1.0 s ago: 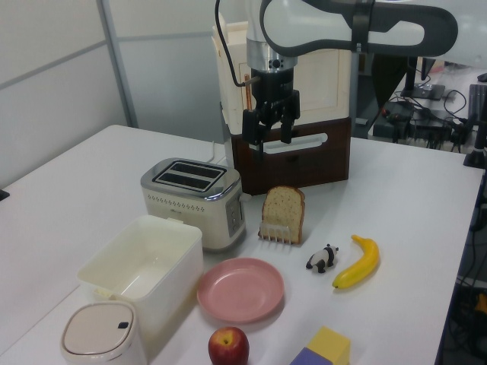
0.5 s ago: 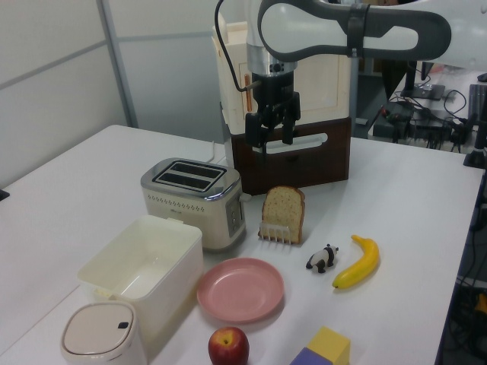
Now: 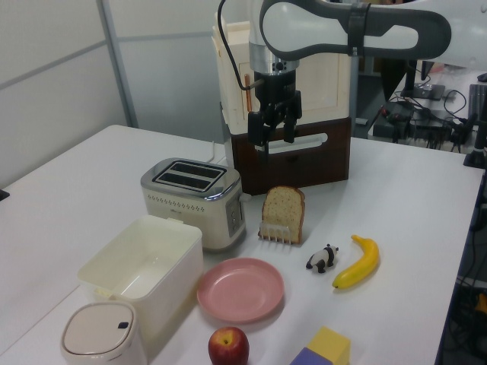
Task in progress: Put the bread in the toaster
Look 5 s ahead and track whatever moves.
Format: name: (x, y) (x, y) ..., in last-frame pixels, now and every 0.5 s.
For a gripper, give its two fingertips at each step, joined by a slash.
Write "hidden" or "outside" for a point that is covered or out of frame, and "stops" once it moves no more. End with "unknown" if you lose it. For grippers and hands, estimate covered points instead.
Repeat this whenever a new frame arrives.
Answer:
slice of bread: (283, 215) (283, 215) (283, 215) (283, 215) (283, 215) (283, 215) (283, 215) (285, 213) (286, 211) (271, 193) (260, 169)
metal toast rack: (279, 227) (279, 227) (279, 227) (279, 227) (279, 227) (279, 227) (279, 227) (279, 224) (282, 220) stops
gripper: (288, 143)/(264, 160) (286, 142)/(263, 159) (288, 139)/(264, 155) (301, 146)/(277, 163) (304, 166)/(283, 186) (304, 169)/(284, 189) (305, 182)/(286, 203) (302, 192)/(290, 206) (295, 198)/(292, 202) (278, 184)/(276, 187) (268, 158)/(265, 161)

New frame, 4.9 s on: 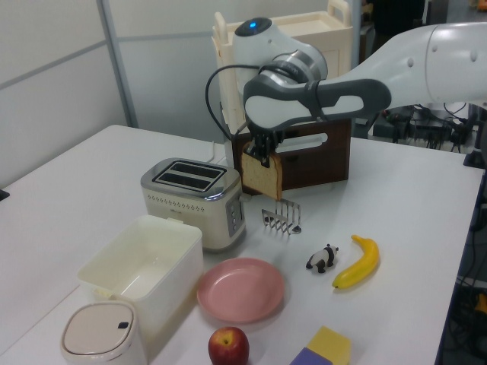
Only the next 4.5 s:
slice of bread: (262, 173) (250, 146) (227, 143) (206, 150) (196, 150) (189, 153) (183, 166) (187, 169) (185, 181) (184, 186)
gripper: (269, 162)/(266, 165) (263, 136)/(259, 139) (240, 128)/(237, 132) (212, 146)/(209, 150) (207, 142)/(204, 146) (202, 143)/(199, 147) (194, 160)/(192, 165) (197, 163)/(195, 167) (208, 151)/(199, 165) (212, 137)/(192, 163)

